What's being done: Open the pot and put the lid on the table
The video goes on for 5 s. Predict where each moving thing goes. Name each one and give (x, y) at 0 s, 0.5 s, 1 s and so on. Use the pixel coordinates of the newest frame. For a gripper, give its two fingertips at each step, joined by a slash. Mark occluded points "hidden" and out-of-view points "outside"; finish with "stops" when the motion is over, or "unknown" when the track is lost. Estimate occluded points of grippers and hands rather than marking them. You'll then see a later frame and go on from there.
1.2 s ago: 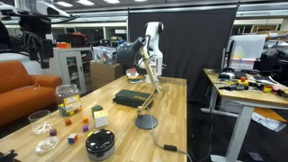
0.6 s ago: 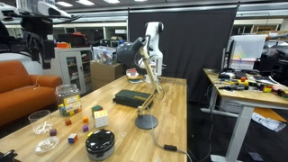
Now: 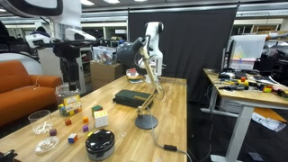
gripper: (73, 90)/(67, 82) (82, 94)/(77, 87) (84, 94)/(79, 87) (98, 104)/(93, 96) (98, 122)/(95, 113) (98, 123)/(96, 113) (95, 129)/(93, 118) (98, 143)/(97, 131) (102, 144)/(100, 132) (102, 140)/(100, 132) (102, 138)/(101, 134)

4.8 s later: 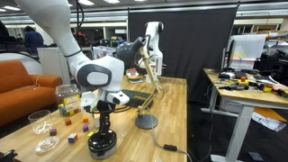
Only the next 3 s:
black glossy pot lid: (102, 139) (102, 139) (103, 139) (111, 134) (120, 129) (126, 140) (121, 157)
gripper: (102, 139)/(101, 133) (102, 138)/(101, 134) (103, 138)/(102, 134) (107, 132)/(106, 128) (116, 126)/(115, 121) (126, 138)/(127, 132) outside/(119, 156)

